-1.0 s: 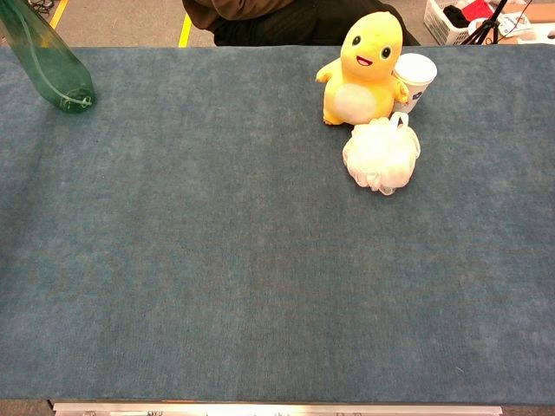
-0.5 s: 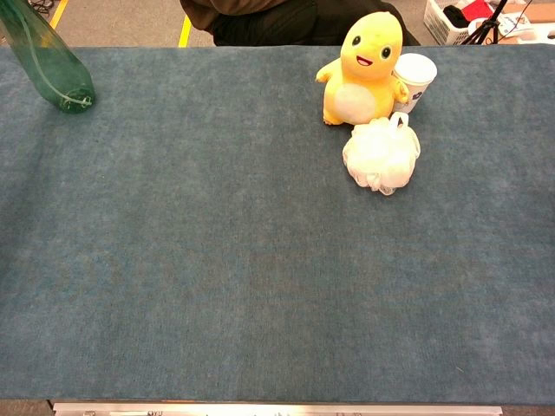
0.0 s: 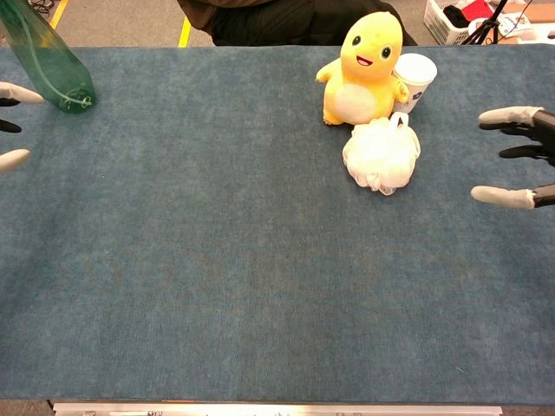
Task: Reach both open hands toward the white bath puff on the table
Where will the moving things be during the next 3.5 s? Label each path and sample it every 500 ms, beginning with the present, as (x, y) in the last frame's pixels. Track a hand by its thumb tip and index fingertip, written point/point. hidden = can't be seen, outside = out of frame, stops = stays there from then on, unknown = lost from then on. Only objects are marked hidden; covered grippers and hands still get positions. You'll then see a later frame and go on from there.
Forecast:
left robot hand: (29, 153)/(43, 101) (84, 148)/(105, 114) (150, 160)/(170, 125) (188, 171)/(205, 135) (210, 176)/(225, 140) (217, 179)/(228, 139) (225, 183)/(235, 144) (225, 181)/(235, 142)
right robot hand: (472, 192)/(479, 119) (401, 208)/(401, 149) (357, 185)/(364, 130) (338, 175)/(350, 123) (322, 175)/(336, 126) (308, 184)/(324, 136) (298, 184)/(313, 138) (295, 184)/(310, 139)

